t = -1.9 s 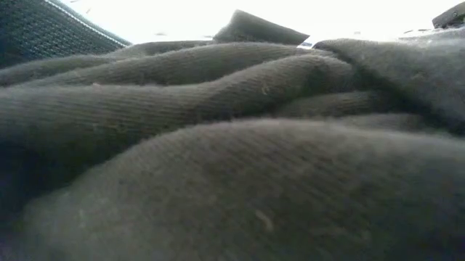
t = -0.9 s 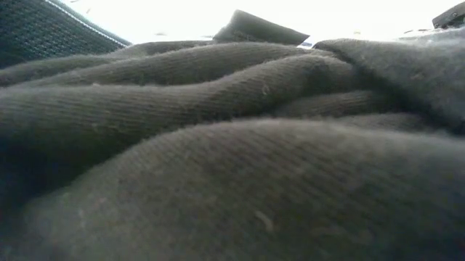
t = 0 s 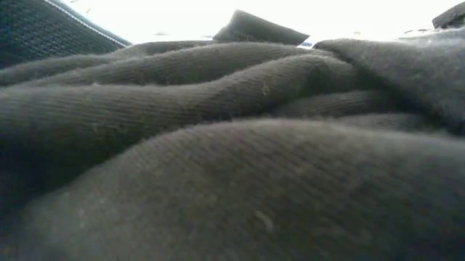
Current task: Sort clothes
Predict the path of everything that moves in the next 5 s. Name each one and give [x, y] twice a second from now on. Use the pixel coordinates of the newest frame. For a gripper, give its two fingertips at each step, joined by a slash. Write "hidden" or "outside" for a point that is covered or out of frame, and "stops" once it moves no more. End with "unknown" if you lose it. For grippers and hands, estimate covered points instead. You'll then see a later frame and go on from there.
robot's right gripper: [367, 104]/[360, 110] [367, 104]/[360, 110] [367, 104]/[360, 110] [367, 104]/[360, 110] [367, 104]/[360, 110] [367, 104]/[360, 110] [367, 104]/[360, 109] [366, 104]/[359, 110] [356, 88]/[353, 98] [351, 91]/[351, 94] [383, 99]/[384, 102]

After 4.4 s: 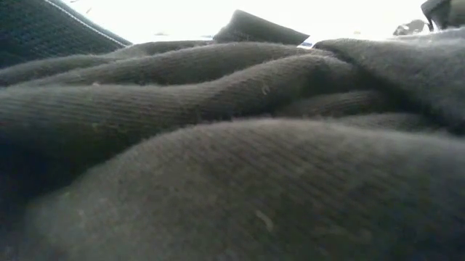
light blue garment with dark waistband: [62, 38] [62, 38] [62, 38] [62, 38] [62, 38] [65, 38] [94, 38] [169, 35] [307, 21] [223, 13] [273, 21]
robot's right gripper: [353, 96]/[351, 100] [376, 94]/[378, 97] [378, 79]/[378, 86] [312, 41]/[311, 48] [260, 81]/[260, 93] [260, 152]/[260, 148] [257, 143]/[257, 143] [253, 33]/[253, 33] outside outside outside

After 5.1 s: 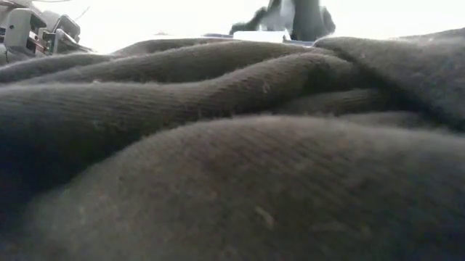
robot's left gripper: [123, 67]/[114, 59] [123, 67]/[114, 59] [125, 55]/[117, 47] [129, 65]/[124, 57] [126, 60]/[121, 51] [132, 60]/[129, 51] [135, 60]/[132, 52] [135, 60]/[132, 51] [134, 61]/[132, 53] [136, 68]/[133, 60] [147, 87]/[149, 80]
robot's right gripper: outside [268, 54]/[269, 54] [268, 66]/[269, 66] [275, 70]/[276, 71] [280, 55]/[285, 58] [316, 9]/[320, 16] outside [333, 56]/[338, 62] [290, 94]/[296, 100] [280, 99]/[280, 100] [264, 65]/[264, 65]

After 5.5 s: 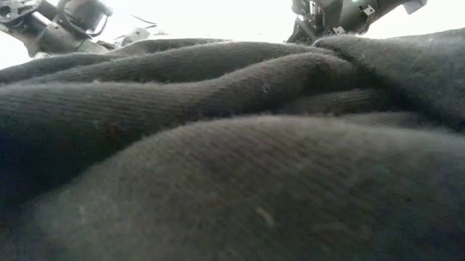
pale gray garment: hidden hidden hidden hidden [247, 30] [234, 17] [252, 16] [267, 26] hidden hidden hidden
robot's left gripper: [163, 101]/[168, 92] [179, 100]/[184, 90] [185, 111]/[186, 109] [195, 73]/[195, 73] outside outside outside outside [270, 46]/[270, 46] [268, 58]/[269, 57] [265, 56]/[271, 48]
robot's right gripper: [266, 65]/[266, 65] [266, 65]/[266, 65] [267, 63]/[267, 63] [262, 41]/[262, 42] outside outside outside outside [285, 49]/[285, 49] [283, 57]/[285, 59] [284, 47]/[291, 53]

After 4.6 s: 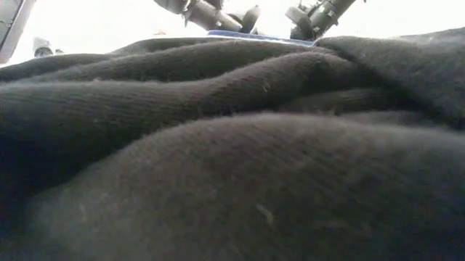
robot's left gripper: [269, 55]/[270, 54] [263, 53]/[269, 45] [238, 31]/[243, 23] [188, 34]/[190, 25] [160, 46]/[160, 36] [147, 106]/[148, 101] [125, 135]/[128, 132] [122, 154]/[125, 151] [145, 138]/[145, 138] [153, 119]/[153, 119] [168, 54]/[168, 54]
robot's right gripper: [282, 56]/[286, 59] [289, 40]/[296, 47] [319, 4]/[324, 15] outside/[349, 8] [362, 8]/[361, 26] [357, 53]/[357, 65] [357, 63]/[355, 74] [355, 59]/[353, 71] [356, 62]/[353, 74] [356, 88]/[353, 100] [356, 92]/[353, 101]

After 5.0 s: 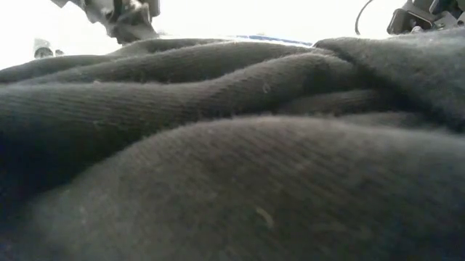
black underwear with lettered waistband: hidden [178, 25] [193, 17] [217, 13] [282, 22] [289, 31] [293, 35] [288, 34] hidden hidden hidden
robot's left gripper: [168, 54]/[168, 54] outside outside outside outside [288, 0]/[288, 0] [290, 9]/[290, 8] [285, 13]/[291, 6] [268, 44]/[274, 39] [267, 41]/[272, 36] outside

